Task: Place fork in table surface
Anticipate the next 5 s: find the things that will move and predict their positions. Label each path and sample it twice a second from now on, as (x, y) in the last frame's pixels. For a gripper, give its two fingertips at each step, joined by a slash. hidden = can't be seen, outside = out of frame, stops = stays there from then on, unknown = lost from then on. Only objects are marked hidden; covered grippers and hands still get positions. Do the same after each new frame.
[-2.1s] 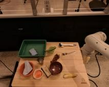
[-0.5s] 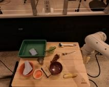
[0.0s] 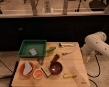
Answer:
robot's right gripper: (85, 63)/(81, 51) (85, 63)/(81, 51) (85, 63)/(81, 51) (85, 63)/(81, 51) (85, 63)/(81, 51) (85, 63)/(81, 51) (85, 63)/(81, 51) (85, 63)/(81, 51) (85, 63)/(81, 51) (81, 62)/(78, 50) (78, 61)/(75, 49)

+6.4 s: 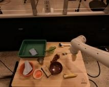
robot's right gripper: (73, 61)/(69, 51) (72, 61)/(67, 52) (71, 61)/(66, 52) (71, 61)/(65, 52) (70, 61)/(64, 53) (70, 61)/(64, 53) (70, 61)/(64, 53) (70, 62)/(64, 54) (69, 62)/(64, 55) (69, 61)/(65, 56) (68, 59)/(67, 58)

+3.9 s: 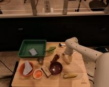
robot's right gripper: (69, 62)/(64, 55) (69, 61)/(65, 56) (68, 59)/(67, 58) (69, 58)/(67, 55) (71, 59)/(66, 51) (70, 59)/(66, 50) (70, 58)/(67, 51) (69, 56)/(68, 53) (69, 55)/(69, 54) (69, 55)/(69, 55) (69, 54)/(69, 53)

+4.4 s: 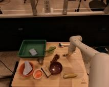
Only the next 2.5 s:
metal fork: (69, 55) (69, 53) (70, 52) (71, 53) (72, 56) (73, 58)
robot's right gripper: (69, 55)/(69, 55) (69, 54)/(69, 54) (69, 53)/(69, 52) (70, 54)/(70, 53) (72, 57)/(71, 57) (72, 60)/(72, 59)

